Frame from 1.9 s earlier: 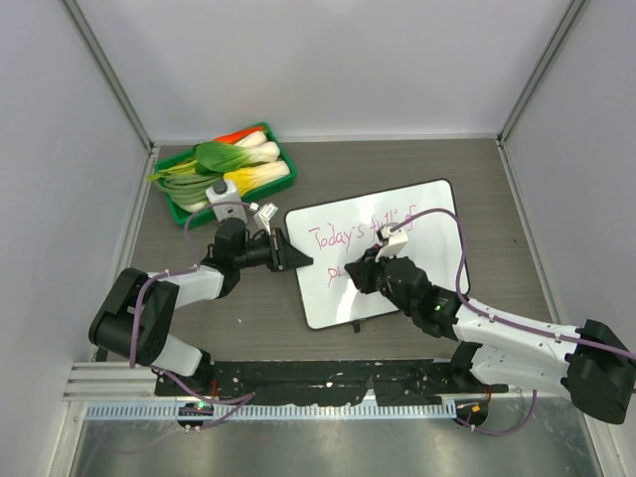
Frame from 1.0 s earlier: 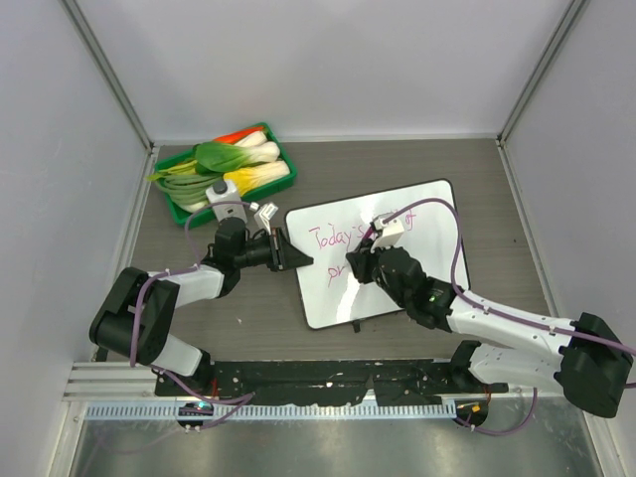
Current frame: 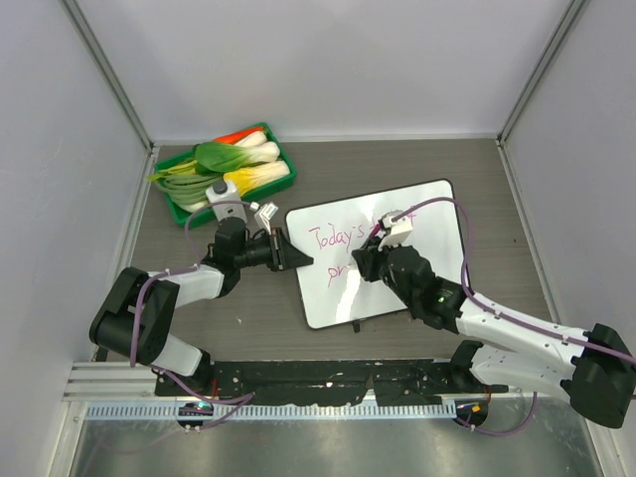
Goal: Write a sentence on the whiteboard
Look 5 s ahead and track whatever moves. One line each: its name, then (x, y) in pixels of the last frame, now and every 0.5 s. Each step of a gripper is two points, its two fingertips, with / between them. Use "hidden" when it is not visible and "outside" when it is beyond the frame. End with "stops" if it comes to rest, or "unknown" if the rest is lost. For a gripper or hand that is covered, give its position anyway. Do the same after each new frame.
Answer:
marker with magenta cap: (366, 244) (364, 245) (365, 246) (367, 247) (365, 242) (363, 240) (376, 236) stops
robot's right gripper: (355, 252)/(359, 251) (354, 253)/(358, 252) (353, 255)/(357, 254) (358, 257)/(362, 256) (358, 250)/(362, 249) (352, 251)/(356, 250) (366, 243)/(370, 242) (364, 248)/(367, 248) stops

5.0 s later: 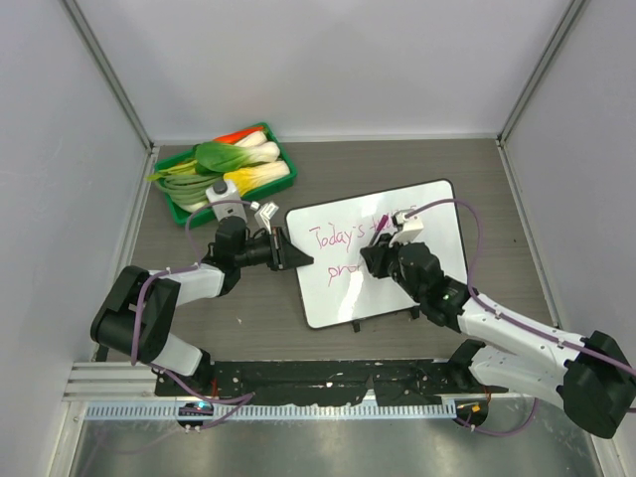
marker with magenta cap: (374, 240) (375, 237) (374, 239) (374, 237) (376, 235) (380, 234) (387, 229) (389, 229) (385, 237) (385, 241) (385, 236)
robot's left gripper: (308, 259)/(311, 259) (308, 259)/(311, 259) (308, 259)/(311, 259) (308, 259)/(311, 259) (308, 259)/(311, 259) (308, 259)/(311, 259) (308, 259)/(311, 259) (308, 259)/(311, 259) (308, 259)/(311, 259) (308, 259)/(311, 259) (280, 250)/(299, 253)
robot's right gripper: (364, 250)/(367, 249) (366, 247)/(370, 246) (365, 252)/(369, 251) (365, 248)/(369, 247) (368, 246)/(372, 245) (371, 252)/(375, 251) (369, 244)/(373, 243) (385, 235)/(388, 235) (380, 241)/(383, 241) (373, 247)/(377, 246) (377, 242)/(381, 241)

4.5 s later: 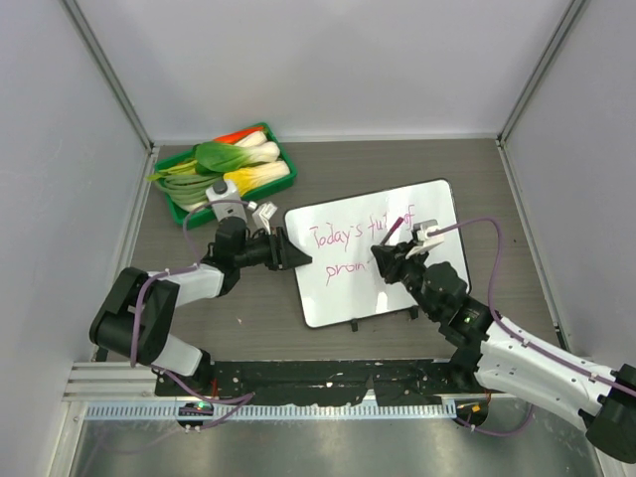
marker with magenta cap: (386, 241) (385, 235) (384, 230) (382, 228) (382, 226) (375, 222) (378, 235) (378, 240) (377, 241) (380, 242) (392, 237)
robot's left gripper: (303, 257)/(310, 258) (273, 246)/(294, 249) (323, 245)/(340, 258) (354, 253)/(360, 261) (366, 251)/(366, 251) (352, 250)/(353, 251) (353, 261)/(353, 262) (352, 269)/(352, 271) (351, 268)/(351, 270) (316, 257)/(335, 277) (267, 267)/(289, 263)
robot's right gripper: (374, 247)/(378, 246) (377, 241)/(381, 240) (365, 241)/(368, 240) (364, 237)/(366, 236) (364, 237)/(366, 237) (360, 245)/(376, 237) (352, 262)/(355, 247) (349, 258)/(352, 249) (349, 255)/(350, 254) (365, 248)/(367, 246) (376, 243)/(378, 242)

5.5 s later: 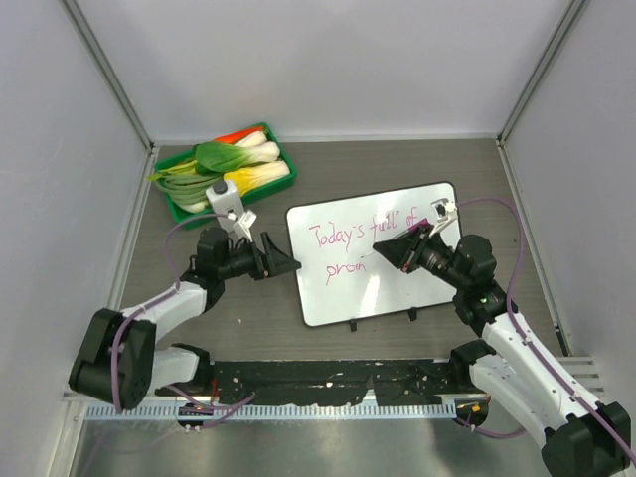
robot's left gripper: (287, 267)/(300, 263) (309, 254)/(312, 254) stops
robot's right gripper: (376, 244)/(378, 244) (379, 247)/(381, 246) (377, 254)/(380, 253) (379, 252)/(382, 252) (378, 250)/(382, 249) (379, 251)/(382, 251) (380, 256)/(383, 256) (377, 246)/(380, 245) (376, 242)/(379, 242) (379, 244)/(382, 244) (385, 242)/(389, 242)

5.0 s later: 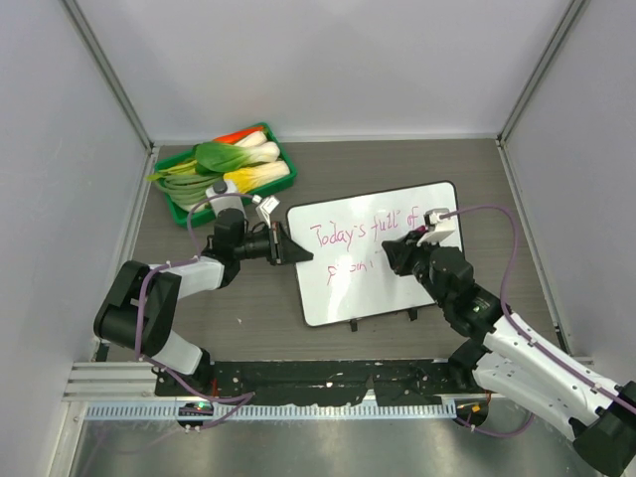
robot's right gripper: (385, 243)/(389, 243) (385, 250)/(388, 249) (386, 249)/(389, 249) (383, 249)/(386, 249) (384, 252)/(388, 252) (383, 256)/(386, 256) (385, 253)/(388, 253) (390, 251)/(393, 251) (388, 253)/(391, 253) (392, 249)/(396, 250) (390, 248)/(393, 248)

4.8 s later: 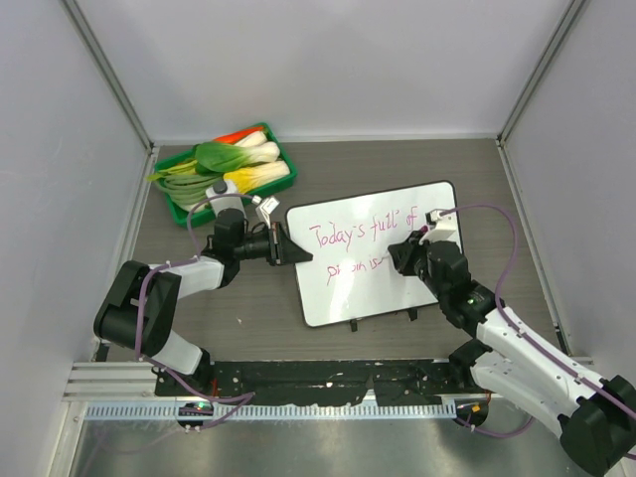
marker with magenta cap: (405, 242) (401, 245) (402, 248) (405, 248) (409, 248) (407, 243) (407, 242) (421, 241) (424, 248) (415, 268) (415, 293)
robot's left gripper: (309, 257)/(311, 257) (309, 257)/(311, 257) (309, 257)/(311, 257) (309, 257)/(311, 257) (309, 257)/(311, 257) (309, 257)/(311, 257) (299, 255)/(309, 256) (285, 251)/(304, 256) (277, 247)/(298, 249) (251, 248)/(275, 239) (237, 242)/(264, 228)
robot's right gripper: (392, 247)/(395, 247) (388, 250)/(391, 250) (388, 254)/(392, 254) (393, 256)/(396, 256) (396, 252)/(400, 252) (391, 245)/(394, 245) (391, 244)/(395, 244) (412, 239)/(415, 239) (409, 246)/(412, 246) (395, 272)/(397, 273) (400, 308)/(402, 310)

